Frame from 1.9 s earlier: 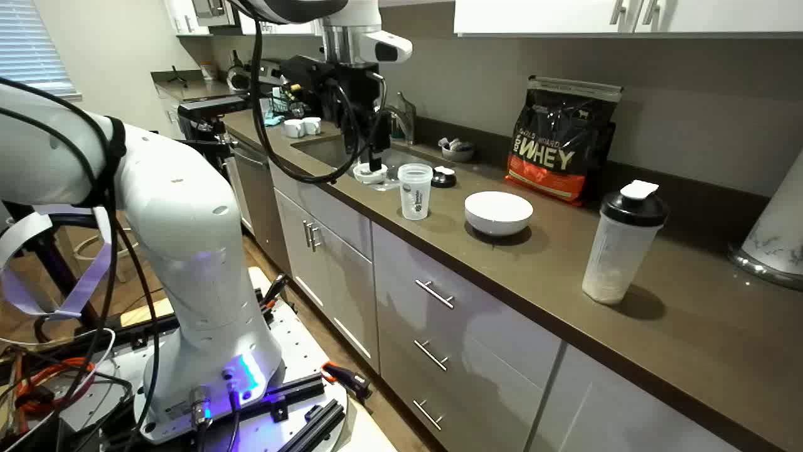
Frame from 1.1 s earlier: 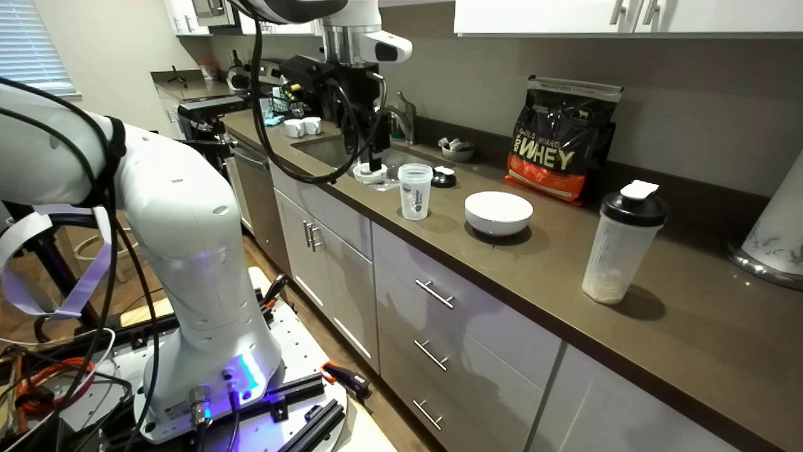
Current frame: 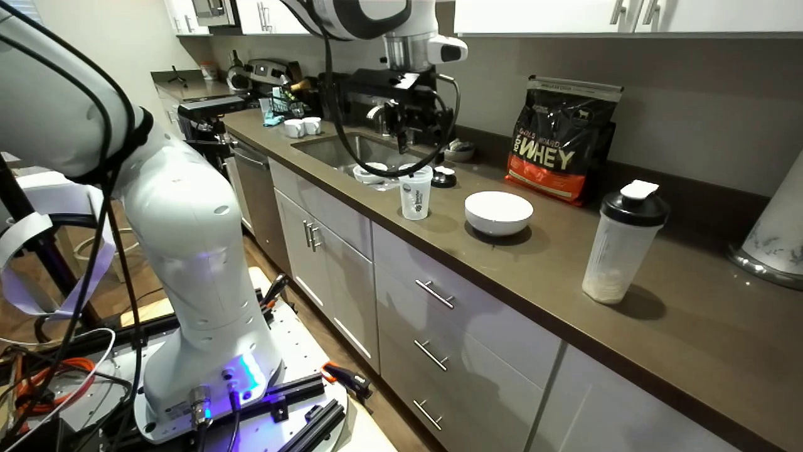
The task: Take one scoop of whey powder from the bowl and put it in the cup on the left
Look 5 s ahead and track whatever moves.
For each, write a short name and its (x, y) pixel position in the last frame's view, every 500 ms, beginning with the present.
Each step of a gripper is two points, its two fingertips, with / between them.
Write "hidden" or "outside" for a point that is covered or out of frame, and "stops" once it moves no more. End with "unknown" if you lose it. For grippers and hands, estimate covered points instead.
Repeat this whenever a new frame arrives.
gripper: (438, 163)/(406, 154) (468, 171)/(431, 164) (489, 180)/(451, 175) (496, 184)/(458, 179) (500, 188)/(462, 183) (510, 202)/(475, 196) (511, 210)/(477, 204) (503, 216)/(486, 213) (504, 219)/(489, 216) (497, 220)/(495, 220) (500, 218)/(498, 218)

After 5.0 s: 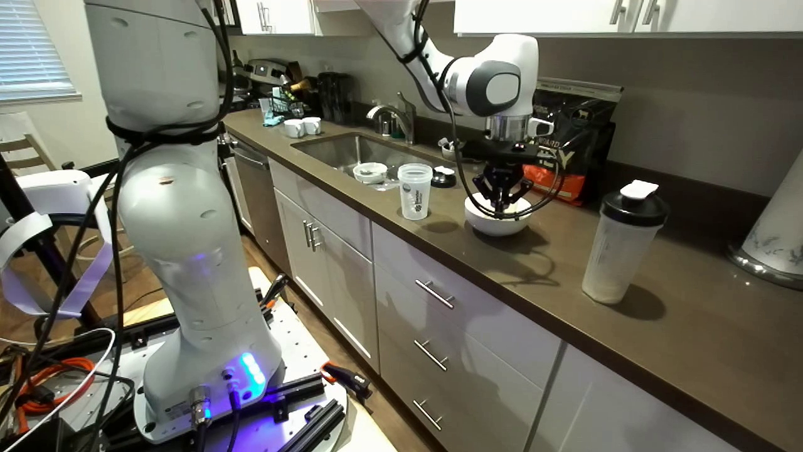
clear plastic scoop: (508, 207) (520, 195) (521, 193) (521, 191) (516, 192) (521, 195) stops
gripper: (500, 218)/(498, 218) (512, 204)/(510, 204) (523, 197)/(521, 197) (518, 198)/(516, 199) (510, 203)/(508, 203) (516, 205)/(514, 206) stops

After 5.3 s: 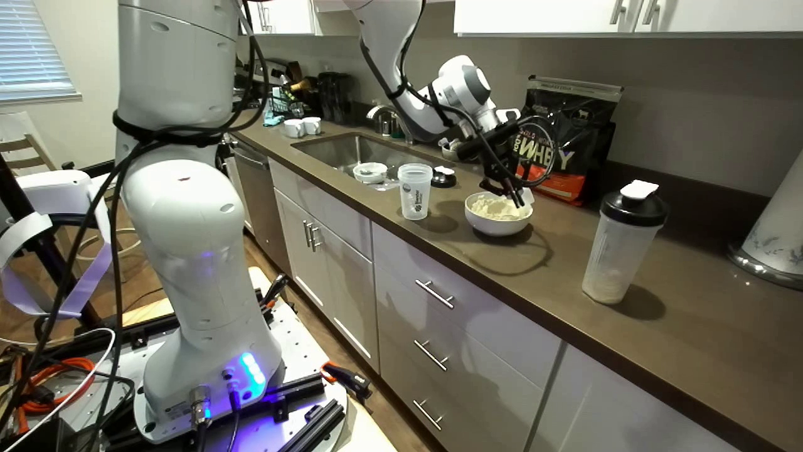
clear plastic scoop: (526, 196) (524, 198) (519, 200) (518, 200) (513, 200) (509, 200) (509, 201) (508, 202) (504, 202) stops
gripper: (523, 206)/(521, 206) (521, 207)/(519, 208) (517, 207)/(515, 208) (515, 208)/(514, 209) (510, 208)/(508, 209) (507, 208)/(505, 208) (508, 210)/(506, 210) (506, 211)/(505, 211) (500, 210)/(498, 211) stops

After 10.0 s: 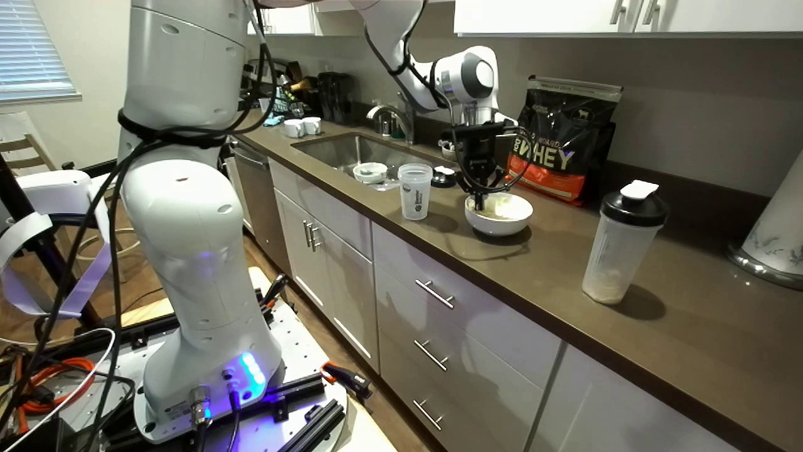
clear plastic scoop: (489, 206) (489, 207) (490, 208) (492, 206) (489, 205) (489, 202) (490, 196) (488, 190) (482, 183) (476, 172) (467, 163)
gripper: (481, 210)/(480, 210) (480, 212)/(478, 212) (481, 212)/(479, 212) (484, 208)/(482, 208) (479, 207)/(477, 207) (478, 204)/(476, 204) (480, 196)/(478, 196) (478, 192)/(476, 191) (473, 185)/(471, 185) (467, 176)/(465, 176) (457, 163)/(455, 162)

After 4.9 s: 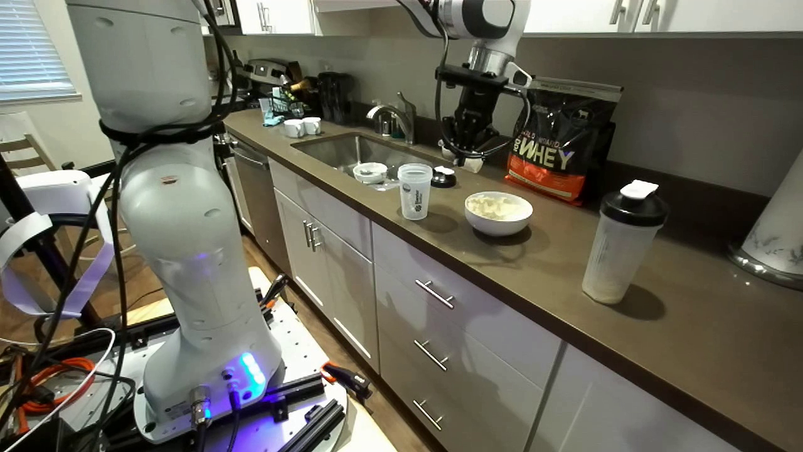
clear plastic scoop: (470, 164) (459, 158) (448, 153) (434, 155) stops
gripper: (460, 167)/(458, 166) (448, 158)/(446, 158) (438, 155)/(436, 155) (424, 157)/(423, 157) (422, 160)/(420, 160) stops

